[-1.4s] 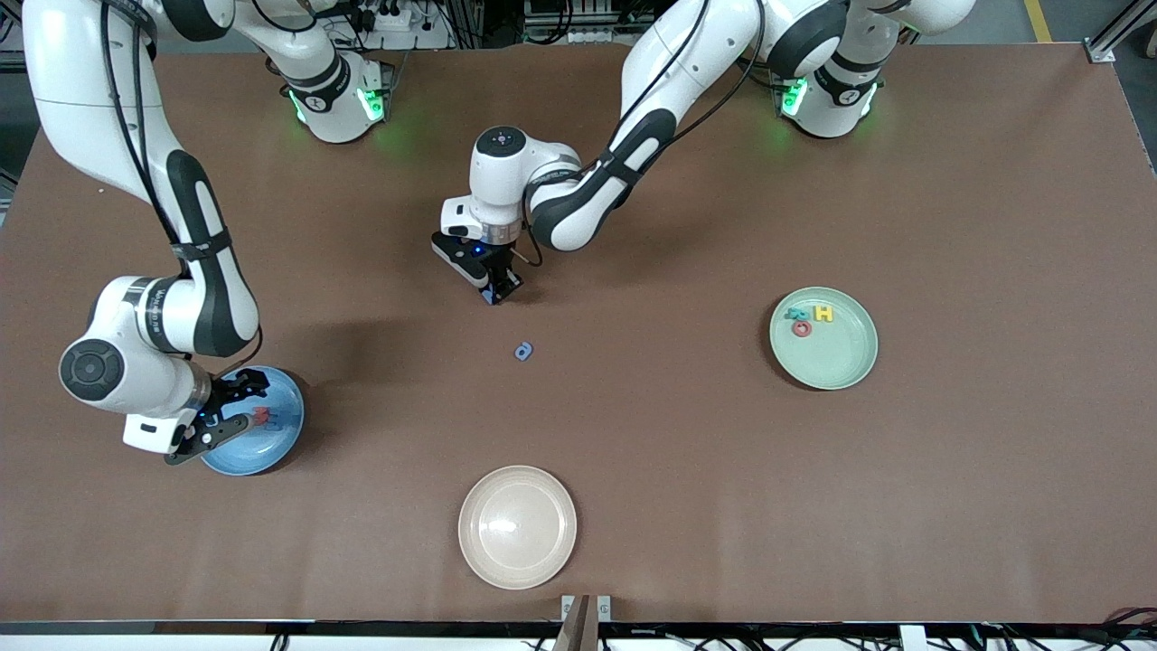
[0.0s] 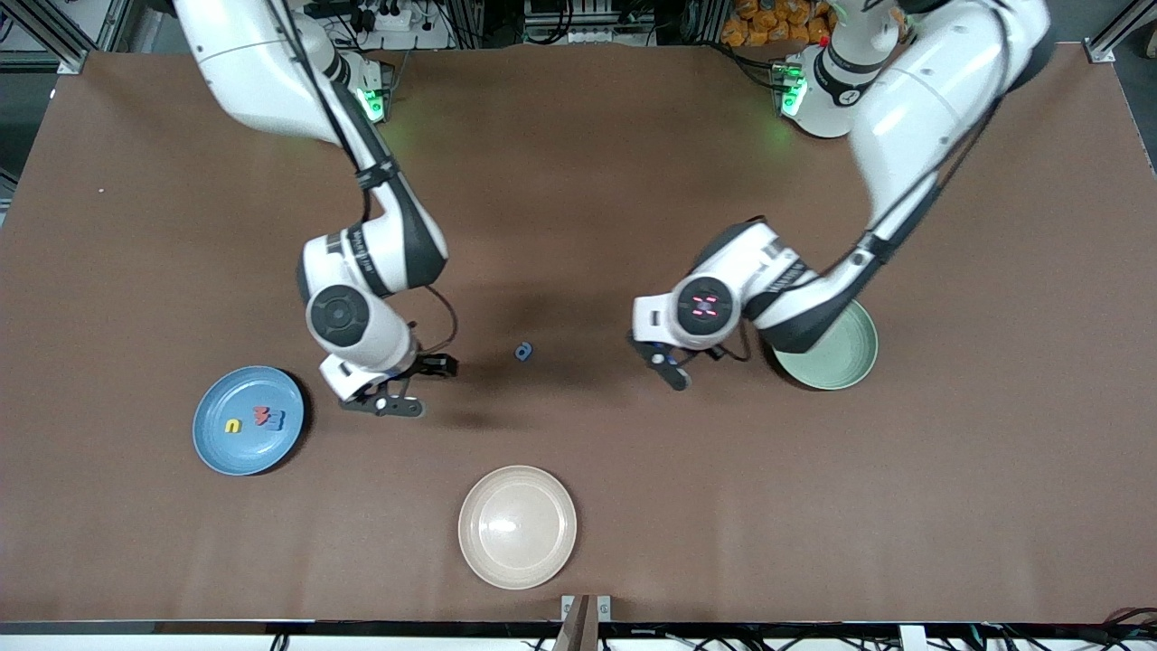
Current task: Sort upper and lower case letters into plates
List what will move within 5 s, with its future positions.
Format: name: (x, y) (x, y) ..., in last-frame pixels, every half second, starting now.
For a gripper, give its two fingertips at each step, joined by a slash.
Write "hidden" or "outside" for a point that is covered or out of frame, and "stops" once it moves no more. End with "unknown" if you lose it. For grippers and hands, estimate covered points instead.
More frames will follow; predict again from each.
blue lowercase letter: (523, 351) (523, 351) (523, 351) hidden hidden hidden hidden hidden (338, 418) (247, 429) (217, 438)
robot's left gripper: (680, 325)/(693, 337) (774, 309)/(788, 322) (840, 326)/(853, 339) (834, 334)/(847, 347) (826, 327)/(859, 359) (822, 344)/(868, 371) (846, 352)/(901, 378) (867, 344)/(930, 363) (913, 315)/(982, 323) (965, 258)/(1041, 262) (974, 253)/(1048, 256)
robot's right gripper: (392, 369)/(441, 373) (456, 344)/(499, 364) (483, 333)/(520, 358) (502, 339)/(538, 365) (504, 340)/(540, 367) (504, 338)/(539, 364) (518, 344)/(537, 357) (523, 349)/(533, 356) (440, 376)/(452, 382) (293, 399)/(307, 403) (229, 418)/(258, 419)

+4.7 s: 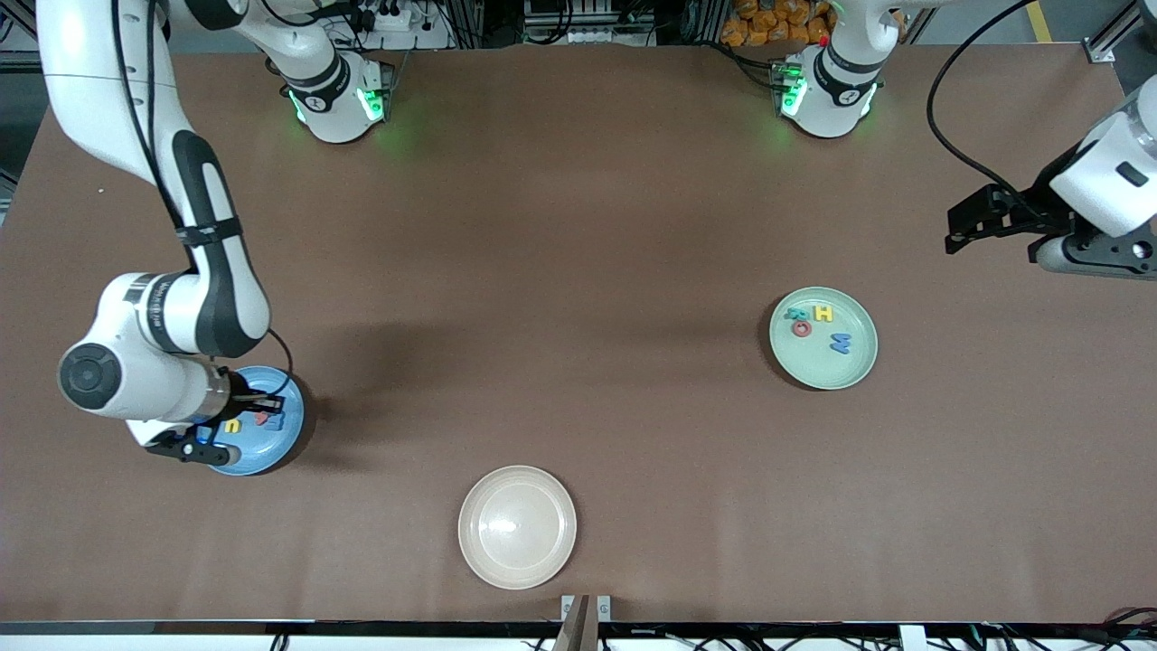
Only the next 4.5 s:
blue lowercase letter: (204, 434) (223, 440) (242, 446) (258, 452) stops
robot's left gripper: (949, 249)/(1026, 256) (992, 256)/(1064, 256) (985, 256)/(1057, 257) (978, 254)/(1049, 256) (938, 232)/(1009, 236) (937, 228)/(1008, 232) (950, 241)/(1023, 244) stops
robot's right gripper: (264, 403)/(278, 405) (212, 420)/(253, 420) (152, 375)/(211, 365) (105, 313)/(174, 300) (52, 266)/(132, 251) (52, 259)/(131, 248) stops

